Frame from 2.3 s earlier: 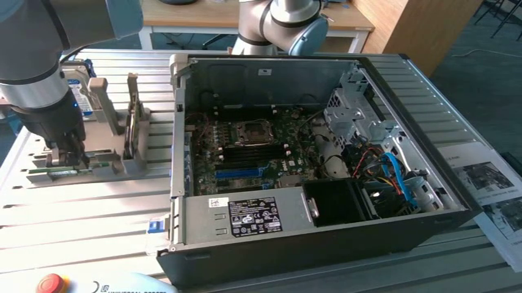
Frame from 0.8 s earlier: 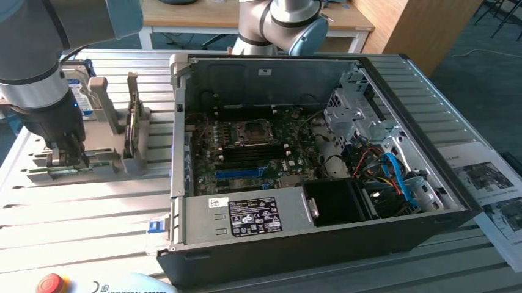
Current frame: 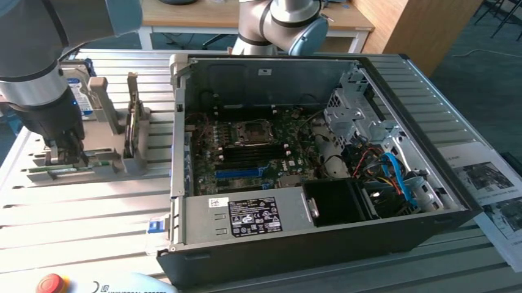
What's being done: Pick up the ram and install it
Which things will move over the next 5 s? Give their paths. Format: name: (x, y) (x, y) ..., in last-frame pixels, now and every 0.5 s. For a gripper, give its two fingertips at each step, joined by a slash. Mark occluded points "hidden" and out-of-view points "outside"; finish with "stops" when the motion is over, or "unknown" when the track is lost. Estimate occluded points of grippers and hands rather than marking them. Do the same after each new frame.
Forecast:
green RAM stick: (70, 168) (69, 166) (68, 163) (66, 161) (64, 159) (62, 157) (61, 155) (58, 152) (55, 148) (52, 144) (49, 141)
gripper: (82, 165)/(82, 166) (80, 163)/(80, 163) (79, 161)/(79, 161) (78, 159)/(78, 159) (76, 156)/(76, 157) (75, 154)/(75, 155) (73, 152)/(73, 153) (72, 149)/(71, 150) (70, 146)/(69, 146) (67, 142)/(67, 143) (65, 138)/(64, 139)

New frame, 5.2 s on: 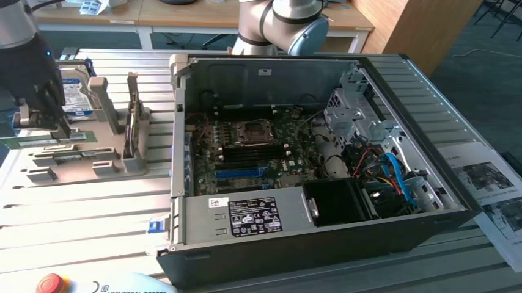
green RAM stick: (48, 139) (44, 135) (41, 130) (37, 126) (33, 120) (29, 115) (25, 111) (22, 106) (19, 101) (16, 95) (13, 91)
gripper: (64, 136)/(63, 137) (61, 132)/(61, 133) (58, 128)/(58, 128) (55, 122)/(54, 123) (51, 117)/(51, 118) (48, 112)/(48, 113) (45, 107)/(44, 108) (42, 102)/(41, 103) (38, 97)/(38, 98) (35, 92)/(35, 93) (32, 87)/(32, 88)

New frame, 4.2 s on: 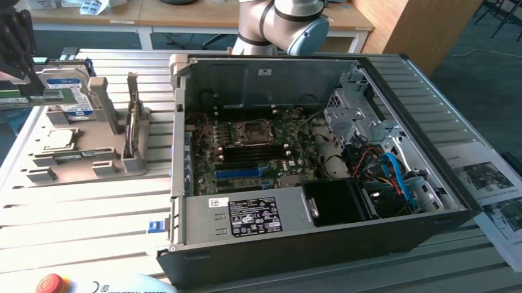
green RAM stick: (18, 98) (15, 93) (12, 89) (10, 86) (9, 85) (11, 84) (20, 83) (30, 83) (38, 83) (46, 83) (54, 82)
gripper: (37, 95)/(37, 96) (34, 90)/(34, 91) (31, 86)/(31, 86) (28, 81)/(28, 82) (28, 81)/(28, 82) (30, 81)/(30, 82) (36, 81)/(36, 82) (47, 80)/(47, 81) (57, 80)/(57, 81) (65, 79)/(65, 80) (73, 79)/(73, 80)

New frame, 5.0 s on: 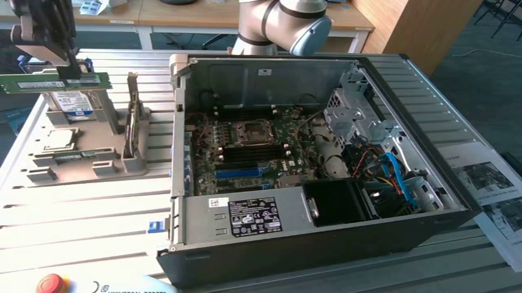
green RAM stick: (54, 82) (62, 82) (71, 81) (79, 81) (85, 80) (94, 80) (102, 80) (110, 79) (118, 79) (126, 78) (133, 78)
gripper: (73, 79)/(73, 80) (81, 79)/(81, 79) (90, 78)/(90, 79) (97, 78)/(97, 78) (104, 77)/(104, 78) (111, 77)/(111, 77) (119, 76)/(118, 77) (126, 76)/(126, 76) (134, 75)/(134, 76) (141, 75)/(141, 76) (148, 74)/(148, 75)

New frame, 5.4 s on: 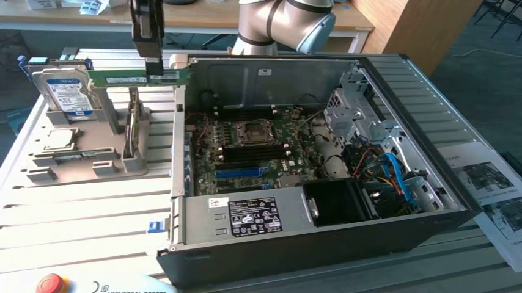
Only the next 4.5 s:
green RAM stick: (139, 78) (147, 78) (154, 78) (161, 78) (169, 77) (177, 77) (184, 77) (192, 76) (199, 76) (206, 76)
gripper: (154, 74)/(154, 75) (161, 74)/(161, 75) (169, 74)/(169, 74) (176, 73)/(176, 74) (183, 73)/(183, 74) (190, 73)/(191, 74) (198, 73)/(198, 73) (206, 72)/(206, 73) (213, 72)/(214, 73) (221, 72)/(221, 73)

